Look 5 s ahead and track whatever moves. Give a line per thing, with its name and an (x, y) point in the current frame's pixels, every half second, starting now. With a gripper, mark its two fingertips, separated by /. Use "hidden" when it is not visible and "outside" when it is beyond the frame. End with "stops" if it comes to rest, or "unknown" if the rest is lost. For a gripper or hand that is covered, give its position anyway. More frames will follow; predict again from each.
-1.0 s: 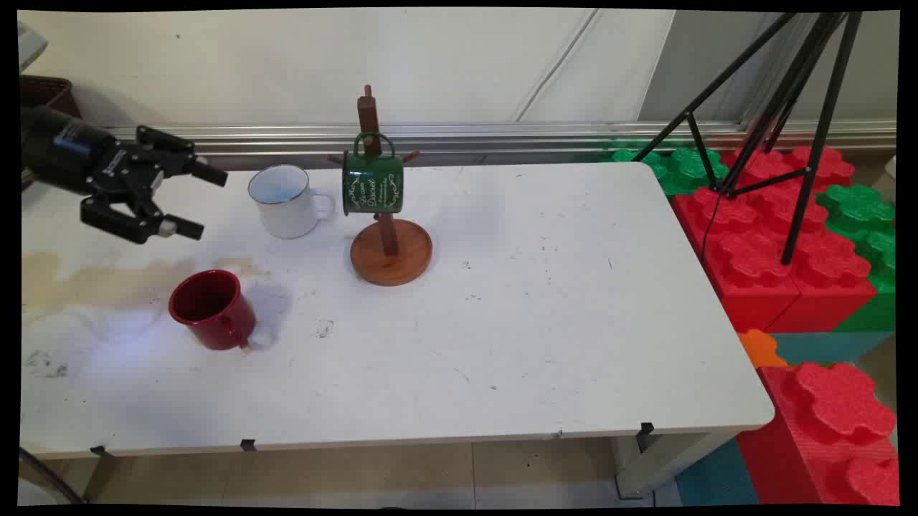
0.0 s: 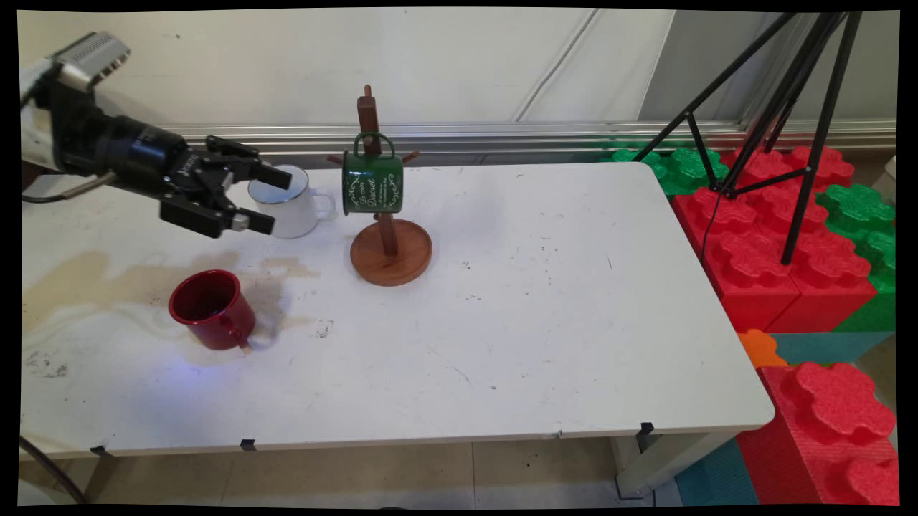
robot gripper: (273, 226)/(290, 182) (304, 223)/(316, 183) (336, 219)/(343, 185) (354, 211)/(357, 183) (362, 207)/(364, 182) (367, 205)/(367, 184) (373, 199)/(372, 193) (373, 198)/(371, 193) (372, 195)/(370, 191) (370, 202)/(369, 198) (363, 216)/(361, 210)

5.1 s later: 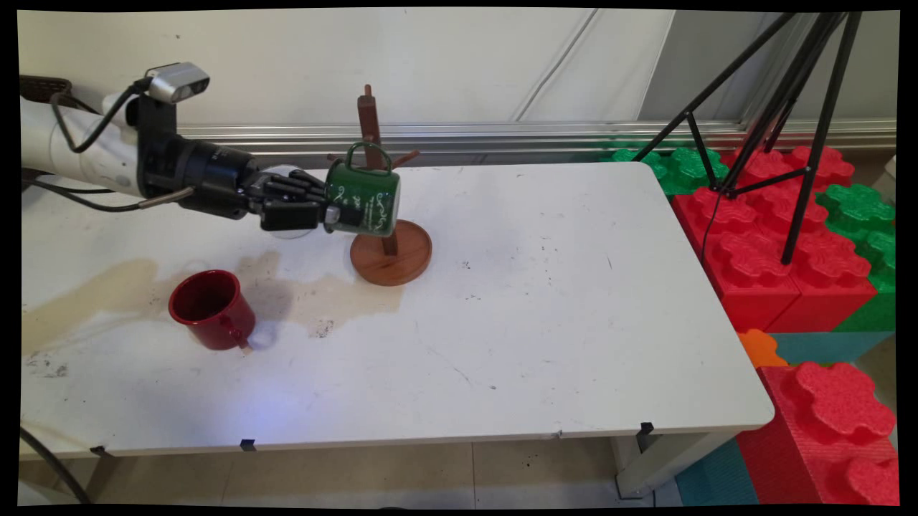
green mug: (363, 196) (343, 200) (307, 196) (277, 188) (252, 193) (234, 204) (223, 213) (220, 221) (226, 231) (228, 236) (231, 242)
robot gripper: (361, 218)/(360, 212) (337, 225)/(337, 219) (303, 221)/(303, 216) (273, 215)/(274, 210) (245, 221)/(247, 215) (224, 230)/(227, 224) (210, 238)/(213, 232) (207, 244)/(210, 239) (211, 254)/(214, 248) (213, 260)/(217, 253) (215, 266)/(219, 259)

